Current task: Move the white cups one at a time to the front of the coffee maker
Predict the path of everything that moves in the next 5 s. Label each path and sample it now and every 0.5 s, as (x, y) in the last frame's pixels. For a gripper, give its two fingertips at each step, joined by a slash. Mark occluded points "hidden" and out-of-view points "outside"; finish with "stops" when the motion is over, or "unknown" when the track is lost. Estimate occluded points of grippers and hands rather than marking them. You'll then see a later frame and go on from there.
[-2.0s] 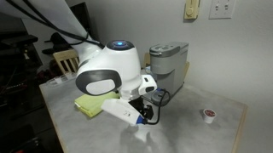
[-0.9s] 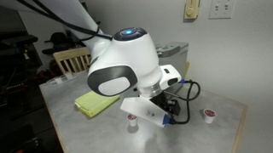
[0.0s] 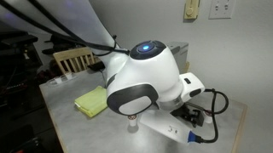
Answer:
gripper: (194, 125)/(172, 117) (193, 124)/(171, 116) (192, 124)/(170, 117) (193, 126)/(171, 118) (197, 126)/(174, 118) (201, 123)/(178, 115) (206, 121)/(184, 113) (212, 117)/(189, 108) (220, 117)/(196, 108) (223, 119)/(199, 110) (221, 121)/(199, 111)

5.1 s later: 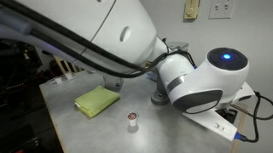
gripper: (222, 121)/(199, 110) (217, 121)/(196, 110) (217, 120)/(197, 110) (220, 119)/(198, 110) (219, 121)/(199, 112) (218, 121)/(200, 113) (218, 121)/(203, 114) (217, 119)/(204, 113) (216, 118)/(204, 113) (216, 118)/(204, 113) (213, 120)/(201, 115)

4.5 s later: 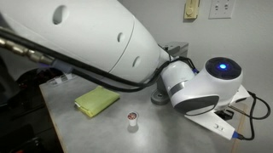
white coffee pod with red lid: hidden hidden hidden hidden hidden (168, 129) hidden hidden hidden (146, 126) (146, 126)
gripper: (216, 118)/(204, 113) (213, 120)/(201, 115) (207, 125)/(195, 119) (197, 130)/(185, 124) (181, 132)/(170, 125) (172, 128)/(161, 121) (166, 118)/(156, 113) (157, 116)/(147, 112) (154, 121)/(145, 117) (151, 126)/(142, 121) (151, 127)/(138, 121)

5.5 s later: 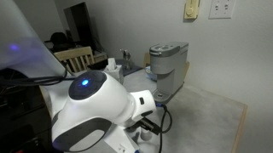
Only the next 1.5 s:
gripper: (155, 129)/(137, 120) (166, 126)/(147, 116) (163, 124)/(144, 112) (163, 115)/(145, 102)

